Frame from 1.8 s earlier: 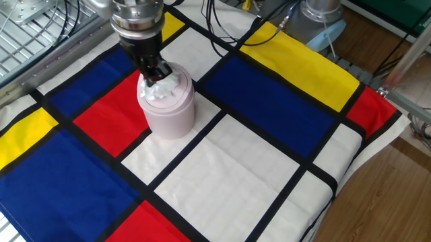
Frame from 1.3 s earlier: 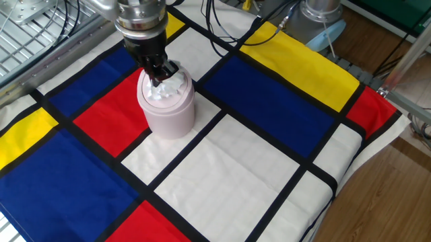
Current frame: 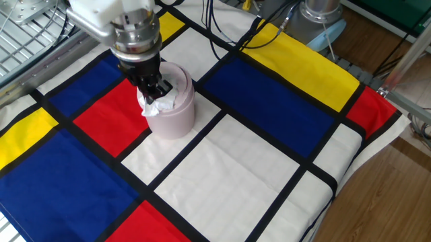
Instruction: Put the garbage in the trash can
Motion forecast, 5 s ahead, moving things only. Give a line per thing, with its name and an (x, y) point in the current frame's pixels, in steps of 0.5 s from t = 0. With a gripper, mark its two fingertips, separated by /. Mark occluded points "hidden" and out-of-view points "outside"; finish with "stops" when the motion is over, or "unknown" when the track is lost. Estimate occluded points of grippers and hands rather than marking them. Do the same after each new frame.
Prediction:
crumpled white paper: (158, 98) (156, 101) (154, 105) (160, 94) (163, 86) (165, 81) (168, 76) (171, 73) (172, 81) (175, 79) (178, 78)
pink trash can: (168, 100) (167, 101) (166, 102) (170, 97) (173, 92) (175, 88) (177, 86) stops
gripper: (151, 99)/(151, 99) (152, 107)/(152, 107) (156, 108)/(156, 107) (155, 101)/(155, 101) (157, 94)/(156, 93) (159, 87)/(158, 87) (160, 81)/(160, 81) (166, 79)/(165, 79) (171, 87)/(171, 87) (171, 91)/(170, 90) (175, 89)/(171, 86)

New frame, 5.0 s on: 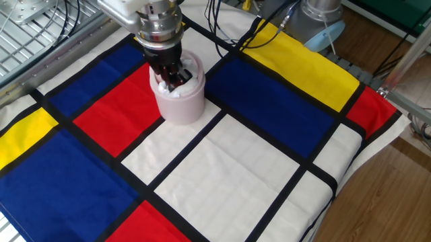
crumpled white paper: (178, 78) (184, 71) (183, 68) (180, 68) (183, 68) (184, 79) (183, 75) (182, 68) (182, 64) stops
pink trash can: (179, 87) (185, 81) stops
gripper: (175, 89)/(171, 86) (184, 82)/(174, 76) (183, 79)/(171, 72) (182, 75)/(167, 68) (180, 75)/(177, 74) (185, 90)/(181, 88) (183, 84)/(172, 78) (184, 76)/(168, 69) (183, 64)/(166, 57) (177, 54)/(167, 50) (167, 52)/(167, 52)

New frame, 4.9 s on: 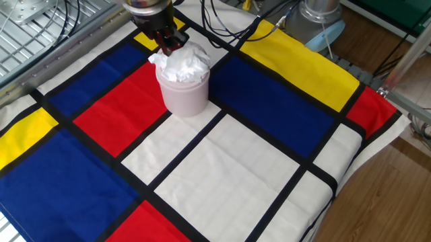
gripper: (168, 52)/(168, 51) (165, 51)/(155, 46) (153, 42)/(153, 42) (152, 54)/(152, 54) (160, 72)/(159, 72) (168, 87)/(168, 87) (176, 103)/(175, 103) (176, 116)/(176, 115) (173, 126)/(172, 126) (168, 129)/(167, 129) (163, 132)/(163, 132)

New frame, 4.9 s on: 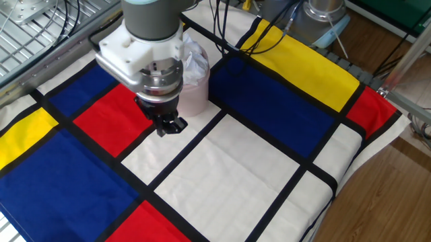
gripper: (164, 132)/(164, 132) (159, 134)/(159, 133) (155, 135)/(155, 135) (152, 136)/(152, 135) (152, 129)/(152, 129) (158, 103)/(158, 103) (165, 80)/(165, 80) (169, 73)/(169, 73) (172, 72)/(172, 71) (174, 70)/(174, 70) (174, 73)/(173, 73)

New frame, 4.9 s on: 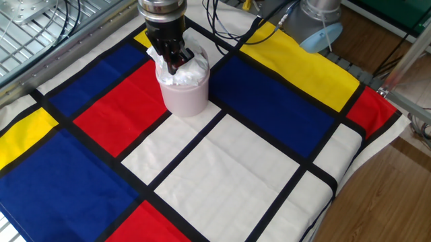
crumpled white paper: (180, 61) (179, 61) (178, 61) (178, 61) (178, 61) (178, 60) (178, 61) (178, 63) (178, 65) (178, 70) (179, 79)
pink trash can: (184, 79) (184, 79) (184, 79) (184, 79) (184, 79) (184, 79) (184, 79) (184, 79) (183, 80) (183, 83) (186, 94)
gripper: (174, 72)/(174, 71) (173, 79)/(173, 79) (174, 82)/(173, 82) (170, 78)/(170, 78) (169, 73)/(168, 73) (168, 71)/(168, 71) (173, 71)/(173, 71) (178, 79)/(178, 79) (179, 84)/(178, 83) (181, 89)/(181, 89) (182, 99)/(182, 99)

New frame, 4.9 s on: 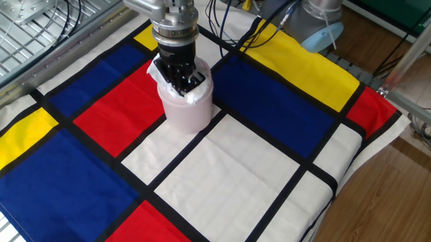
gripper: (182, 98)/(182, 98) (183, 101)/(179, 99) (182, 100)/(178, 98) (181, 99)/(177, 97) (177, 95)/(170, 91) (176, 92)/(169, 89) (175, 91)/(168, 87) (176, 88)/(169, 84) (178, 81)/(171, 77) (182, 76)/(175, 72) (188, 73)/(181, 68)

